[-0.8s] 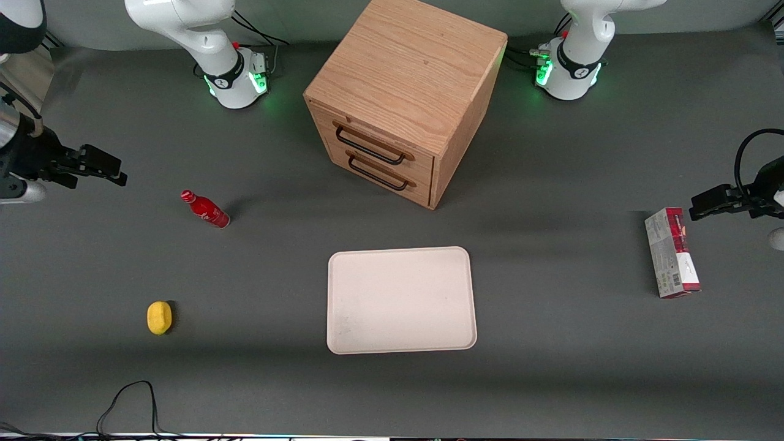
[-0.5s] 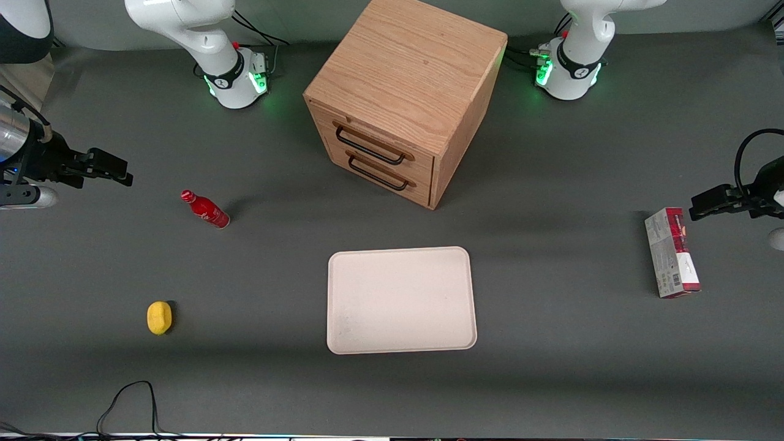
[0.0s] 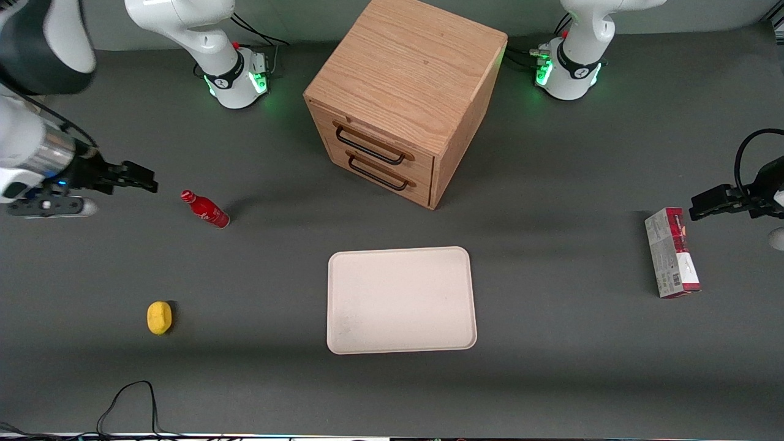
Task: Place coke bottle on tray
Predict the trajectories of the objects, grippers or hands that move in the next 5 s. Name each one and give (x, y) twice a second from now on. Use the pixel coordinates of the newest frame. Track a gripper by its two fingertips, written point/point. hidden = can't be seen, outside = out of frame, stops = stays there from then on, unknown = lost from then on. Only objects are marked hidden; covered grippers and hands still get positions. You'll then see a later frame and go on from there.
red coke bottle: (207, 209) (207, 209) (207, 209) (207, 209) (204, 215) (189, 215) (220, 225) (307, 273) (352, 306) (355, 312) (355, 312)
gripper: (116, 190)/(156, 189) (170, 192)/(203, 190) (179, 194)/(211, 192) (181, 202)/(210, 200) (187, 207)/(200, 206) (162, 205)/(178, 203) (182, 214)/(200, 211) (307, 269)/(323, 266) (339, 306)/(354, 302) (334, 312)/(361, 305) (306, 301)/(346, 295)

